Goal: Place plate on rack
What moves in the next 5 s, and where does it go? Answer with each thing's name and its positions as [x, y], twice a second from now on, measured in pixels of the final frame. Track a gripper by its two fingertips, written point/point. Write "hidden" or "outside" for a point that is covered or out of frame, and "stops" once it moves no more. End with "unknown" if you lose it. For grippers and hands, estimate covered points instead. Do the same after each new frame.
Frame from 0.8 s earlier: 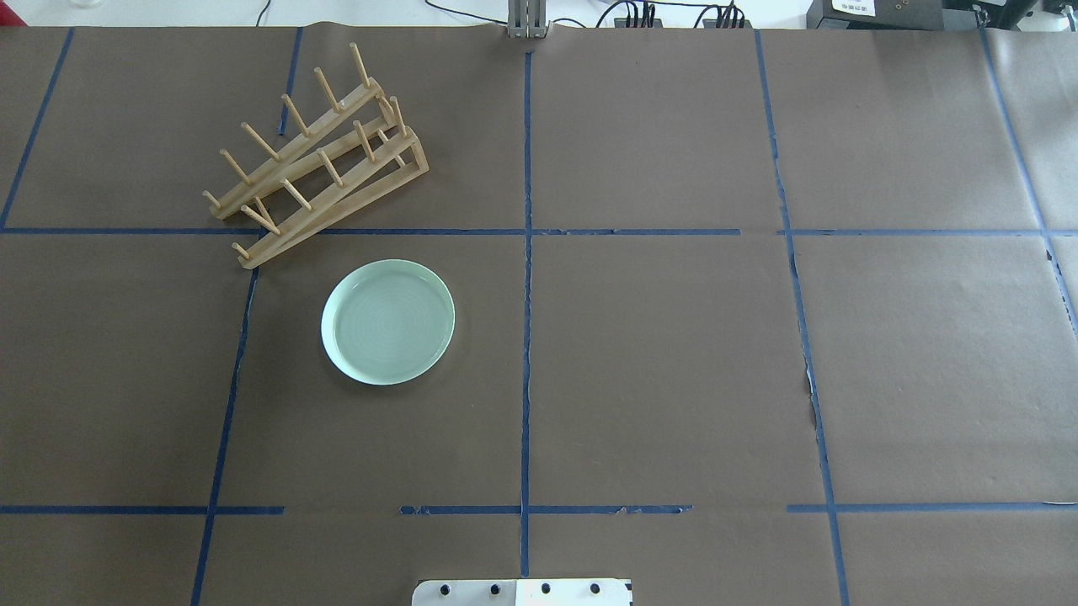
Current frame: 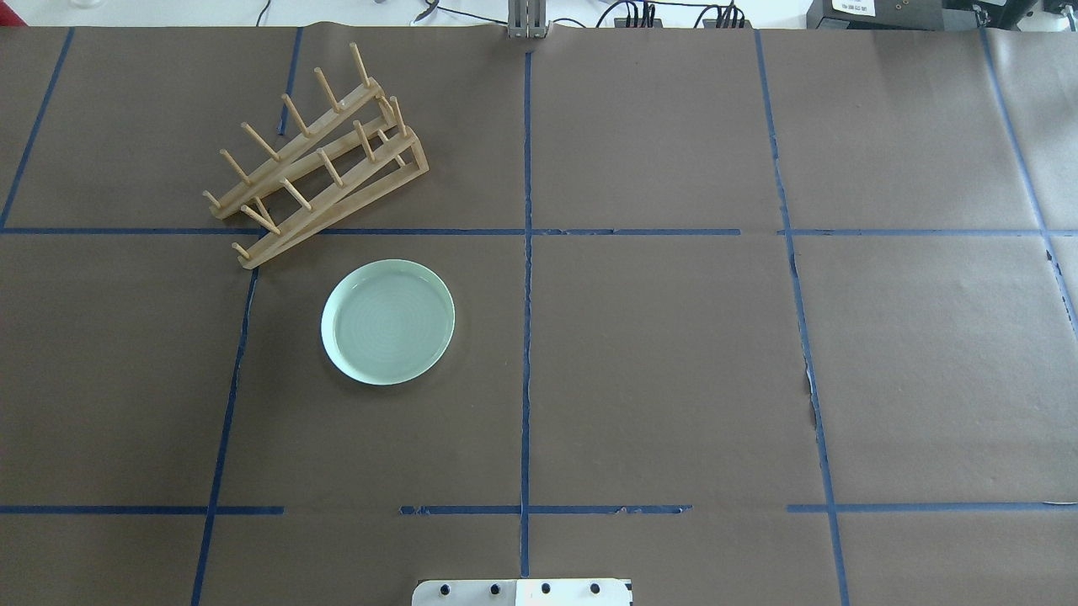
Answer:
pale green plate: [387, 322] [387, 322] [387, 322] [387, 322] [387, 322] [387, 322] [387, 322] [387, 316] [396, 242] [386, 133] [348, 42]
robot's left gripper: outside outside outside/[26, 149] [228, 222]/[298, 197] [378, 316]/[438, 293] [414, 328]/[472, 310] [424, 316]/[469, 304] [442, 308]/[450, 307] [447, 224]/[449, 223] [429, 64]/[431, 62] outside

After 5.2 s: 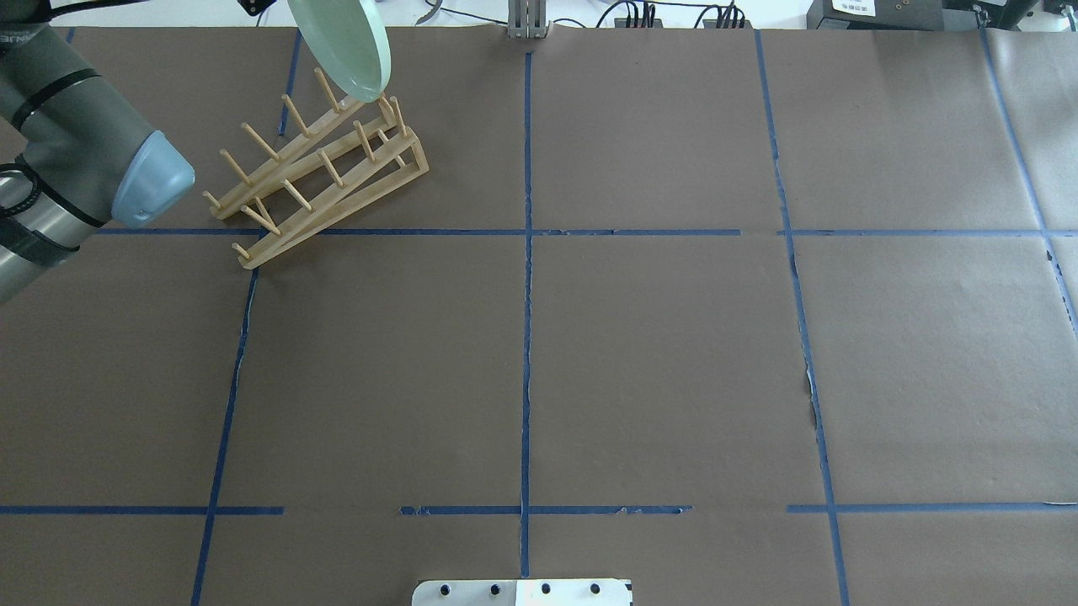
pale green plate: [339, 25] [336, 13] [346, 44] [349, 65] [351, 72] [354, 78] [360, 81] stops
robot's left gripper: outside outside outside [347, 15]/[348, 13] [353, 28]/[354, 26] [355, 39]/[359, 31] [339, 41]/outside [240, 46]/[295, 14] [29, 33]/[107, 43] outside outside

